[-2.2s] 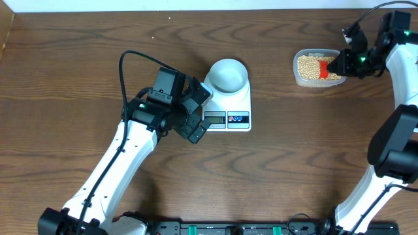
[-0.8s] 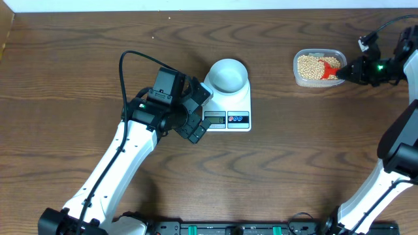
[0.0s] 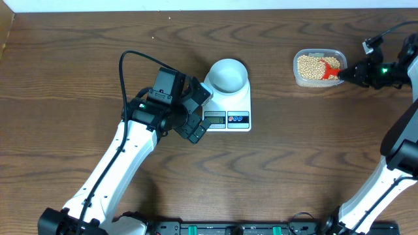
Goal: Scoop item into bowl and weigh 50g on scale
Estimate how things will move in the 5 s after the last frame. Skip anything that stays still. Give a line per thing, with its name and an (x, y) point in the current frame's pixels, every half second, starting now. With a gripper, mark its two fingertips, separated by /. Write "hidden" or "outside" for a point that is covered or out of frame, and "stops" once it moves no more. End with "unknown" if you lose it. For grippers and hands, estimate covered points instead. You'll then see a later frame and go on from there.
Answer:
red plastic scoop: (327, 69) (326, 68) (326, 68) (328, 68) (329, 66) (330, 63) (329, 62) (327, 62) (326, 60) (304, 55) (289, 35)
robot's right gripper: (339, 75)/(339, 75) (338, 76)/(338, 76) (341, 75)/(341, 75) (343, 74)/(343, 74) (346, 72)/(346, 72) (347, 70)/(347, 70) (350, 70)/(350, 70) (345, 77)/(345, 77) (347, 73)/(347, 73) (321, 63)/(321, 63) (312, 43)/(312, 43)

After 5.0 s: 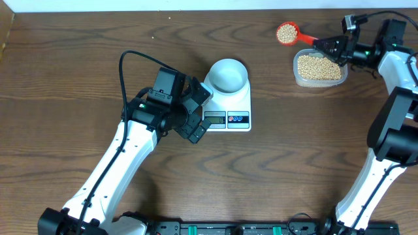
red plastic scoop: (292, 35) (253, 36) (241, 39) (238, 43) (238, 48) (237, 56) (235, 62) (234, 63) (234, 65) stops
robot's right gripper: (313, 43)/(313, 43) (274, 42)/(274, 42) (265, 44)/(265, 44) (261, 47)/(261, 47) (261, 52)/(261, 52) (260, 61)/(260, 61) (257, 65)/(257, 65) (257, 66)/(257, 66) (258, 66)/(258, 66) (250, 69)/(250, 69) (251, 70)/(251, 70)

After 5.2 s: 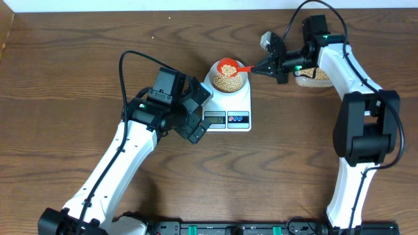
red plastic scoop: (232, 68) (234, 63) (234, 65) (234, 63) (234, 65) (233, 67) (260, 52) (286, 38) (292, 39) (324, 46) (334, 57)
robot's right gripper: (253, 69)/(253, 69) (256, 65)/(256, 65) (255, 66)/(255, 66) (255, 64)/(255, 64) (252, 66)/(252, 66) (250, 68)/(250, 68) (271, 50)/(271, 50) (309, 42)/(309, 42) (311, 47)/(311, 47) (337, 47)/(337, 47) (342, 62)/(342, 62)

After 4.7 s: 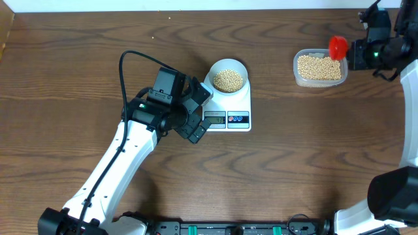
red plastic scoop: (340, 48) (330, 62) (321, 63) (320, 63) (323, 63) (324, 60) (327, 57) (296, 53) (260, 51) (239, 62) (238, 60)
robot's right gripper: (349, 55)/(349, 55) (338, 63)/(338, 63) (328, 64)/(328, 64) (324, 63)/(324, 63) (333, 65)/(333, 65) (340, 63)/(340, 63) (346, 63)/(346, 63) (325, 55)/(325, 55) (278, 55)/(278, 55) (258, 63)/(258, 63) (257, 62)/(257, 62)

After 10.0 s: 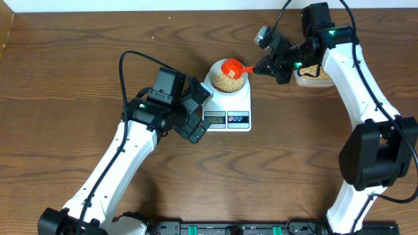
red plastic scoop: (235, 69) (236, 69) (236, 70) (237, 69) (237, 70) (239, 70) (236, 67) (236, 63) (236, 64) (235, 64) (244, 58)
robot's right gripper: (255, 70)/(255, 70) (255, 70)/(255, 70) (256, 70)/(256, 70) (257, 69)/(257, 69) (256, 72)/(256, 72) (257, 70)/(257, 70) (254, 67)/(254, 67) (254, 65)/(254, 65) (252, 66)/(252, 66) (250, 66)/(250, 66) (264, 59)/(264, 59)

